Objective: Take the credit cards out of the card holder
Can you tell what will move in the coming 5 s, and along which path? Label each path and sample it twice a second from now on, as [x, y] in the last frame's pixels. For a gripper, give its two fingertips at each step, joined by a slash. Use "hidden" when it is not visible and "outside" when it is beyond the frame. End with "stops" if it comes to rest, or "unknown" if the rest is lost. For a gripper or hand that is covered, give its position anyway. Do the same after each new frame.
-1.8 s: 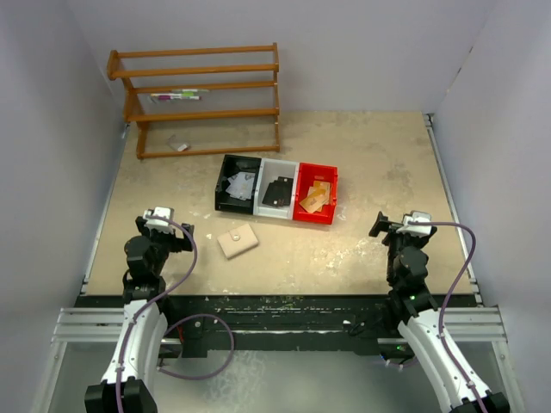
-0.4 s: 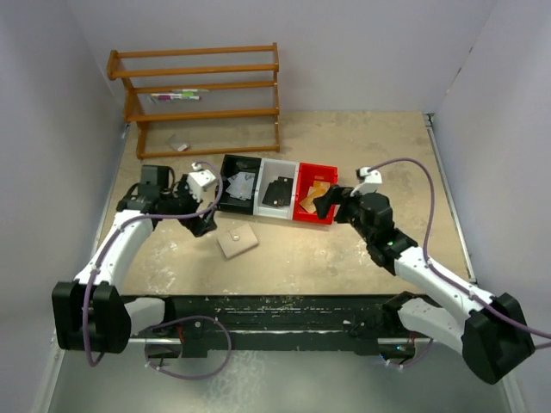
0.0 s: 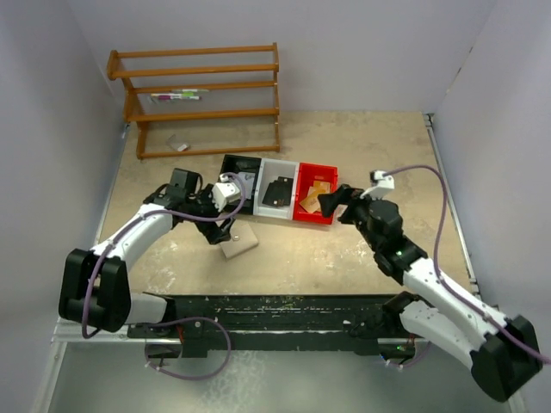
beige card holder: [238, 241] [238, 240] [237, 234] [238, 219] [245, 220] [249, 223] [238, 210] [224, 215] [221, 219] [221, 222] [224, 226]
robot's left gripper: [217, 218]/[231, 238] [224, 231]/[231, 243] [228, 230]/[228, 230] [231, 218]/[231, 218] [234, 217]/[234, 217] [235, 220]/[235, 220] [221, 194]/[232, 218] [217, 200]/[227, 222] [215, 211]/[217, 215] [209, 205]/[211, 209] [207, 199]/[215, 211]
robot's right gripper: [320, 194]/[344, 197] [321, 193]/[345, 195] [309, 199]/[332, 198] [276, 221]/[293, 210] [260, 223]/[266, 203] [255, 218]/[255, 218] [245, 200]/[246, 200] [227, 207]/[228, 207] [223, 213]/[225, 213] [222, 214]/[224, 214] [225, 222]/[227, 221]

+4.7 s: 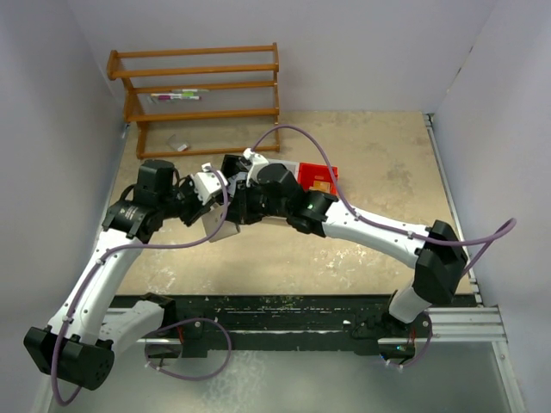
beige card holder: [220, 223] [226, 228] [231, 233] [235, 238] [235, 239] [235, 244] [236, 248] [236, 246] [237, 238] [235, 228] [235, 224]
robot's left gripper: [206, 202]/[211, 209] [209, 197]/[218, 213] [219, 214]/[223, 225] [215, 215]/[220, 228] [211, 205]/[214, 213] [217, 220]/[220, 231] [218, 223]/[219, 224] [221, 219]/[221, 219] [224, 209]/[224, 209] [224, 203]/[224, 203] [224, 202]/[224, 202]
robot's right gripper: [222, 215]/[224, 215] [230, 225]/[232, 224] [234, 230]/[235, 229] [238, 231]/[239, 230] [236, 232]/[237, 230] [236, 235]/[237, 233] [238, 241]/[239, 240] [236, 233]/[246, 214] [242, 232]/[258, 205] [221, 245]/[241, 217] [214, 230]/[236, 207]

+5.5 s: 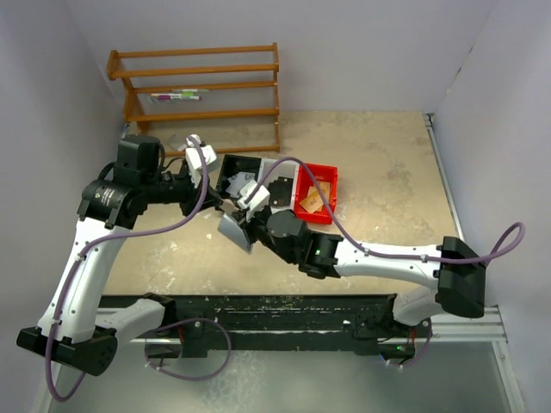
beige card holder: [238, 227] [251, 227] [246, 242] [245, 229] [245, 198] [244, 195] [242, 194] [240, 195] [244, 196] [247, 202] [247, 203]
robot's left gripper: [223, 201]/[223, 201] [218, 199]/[227, 227] [226, 220]/[228, 238] [234, 225]/[234, 225] [229, 188]/[229, 188] [227, 189]/[227, 189] [226, 190]/[226, 190] [226, 190]/[226, 190] [228, 191]/[228, 191] [229, 185]/[228, 188] [223, 189]/[226, 202]
robot's right gripper: [233, 212]/[233, 212] [240, 219]/[240, 219] [234, 237]/[234, 237] [237, 241]/[234, 227] [262, 254]/[258, 241] [258, 227]/[261, 217] [261, 209]/[265, 198] [256, 200]/[257, 188] [247, 195]/[245, 184] [242, 194]/[242, 194] [241, 193]/[241, 193]

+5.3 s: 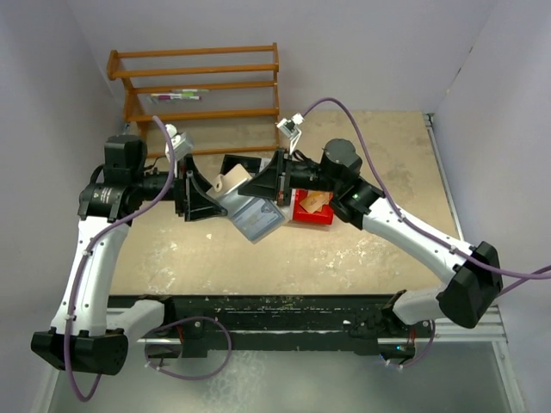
beige card holder: [247, 203] [246, 201] [245, 200] [241, 194] [239, 174] [234, 157] [235, 167] [234, 174] [233, 170] [235, 165] [240, 166]
silver credit card: [258, 220] [255, 218] [254, 219] [252, 213] [242, 192] [228, 173] [228, 181] [227, 186] [225, 178] [224, 171] [227, 170]
robot's left gripper: [225, 198]/[228, 210] [229, 205]/[229, 205] [231, 204]/[231, 204] [229, 200]/[229, 202] [226, 192]/[230, 206] [231, 187]/[231, 190] [231, 189]/[231, 189] [229, 194]/[229, 195] [228, 202]/[229, 203] [228, 192]/[230, 197] [225, 180]/[225, 181]
robot's right gripper: [238, 189]/[238, 189] [234, 188]/[234, 188] [238, 208]/[238, 201] [230, 194]/[230, 194] [238, 156]/[238, 156] [233, 141]/[233, 141] [237, 154]/[237, 154] [245, 173]/[245, 171] [243, 182]/[243, 182] [244, 169]/[244, 169] [249, 172]/[249, 172]

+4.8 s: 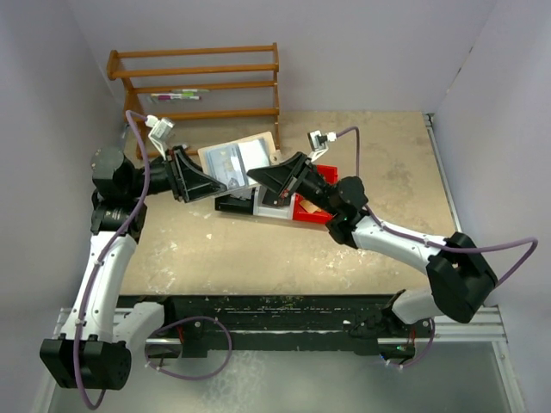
beige card holder: [239, 164] [242, 170] [240, 174] [237, 174] [230, 174] [230, 186] [232, 187] [232, 186] [232, 186] [231, 189] [232, 198]
silver credit card: [226, 168] [229, 174] [227, 178] [225, 178] [218, 177] [217, 188] [220, 190] [220, 188] [220, 189] [221, 193] [224, 201]
robot's left gripper: [225, 182]/[225, 185] [224, 179]/[225, 179] [225, 182]/[225, 182] [224, 184]/[224, 184] [213, 183]/[215, 183] [215, 191]/[217, 191] [220, 192]/[221, 192] [221, 191]/[222, 191] [221, 191]/[222, 191] [221, 192]/[223, 193] [224, 196]/[224, 197]
robot's right gripper: [249, 171]/[249, 171] [251, 178]/[251, 178] [248, 181]/[248, 181] [251, 184]/[250, 184] [270, 151]/[277, 150] [217, 189]/[224, 185] [235, 189]/[240, 186] [231, 190]/[233, 188] [230, 188]/[231, 188] [229, 193]/[229, 193] [237, 197]/[237, 197]

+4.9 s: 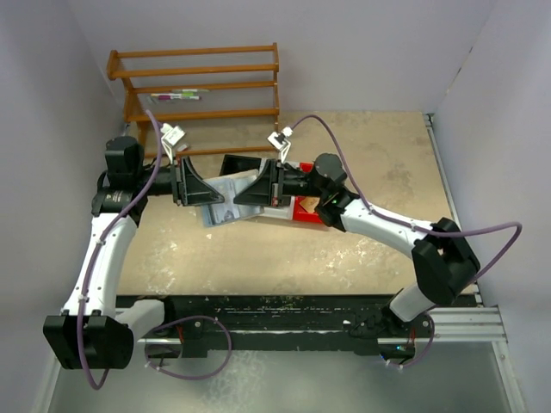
beige card holder: [232, 198] [234, 196] [234, 197] [234, 198] [221, 195] [207, 191] [217, 198] [222, 203] stops
silver credit card: [224, 200] [228, 201] [232, 201] [236, 201] [255, 190] [274, 176] [246, 166] [242, 170] [243, 182] stops
robot's left gripper: [224, 196]/[224, 197] [224, 196]/[224, 196] [224, 197]/[224, 198] [224, 199]/[224, 199] [223, 192]/[223, 192] [201, 189]/[203, 189] [211, 198]/[212, 199] [215, 201]/[216, 203] stops
robot's right gripper: [235, 199]/[235, 199] [241, 197]/[241, 197] [234, 197]/[234, 196] [237, 197]/[237, 197] [259, 188]/[259, 188] [281, 173]/[281, 173] [247, 163]/[247, 163] [244, 167]/[244, 167] [243, 163]/[248, 165] [249, 149]/[264, 149] [248, 178]/[251, 163]

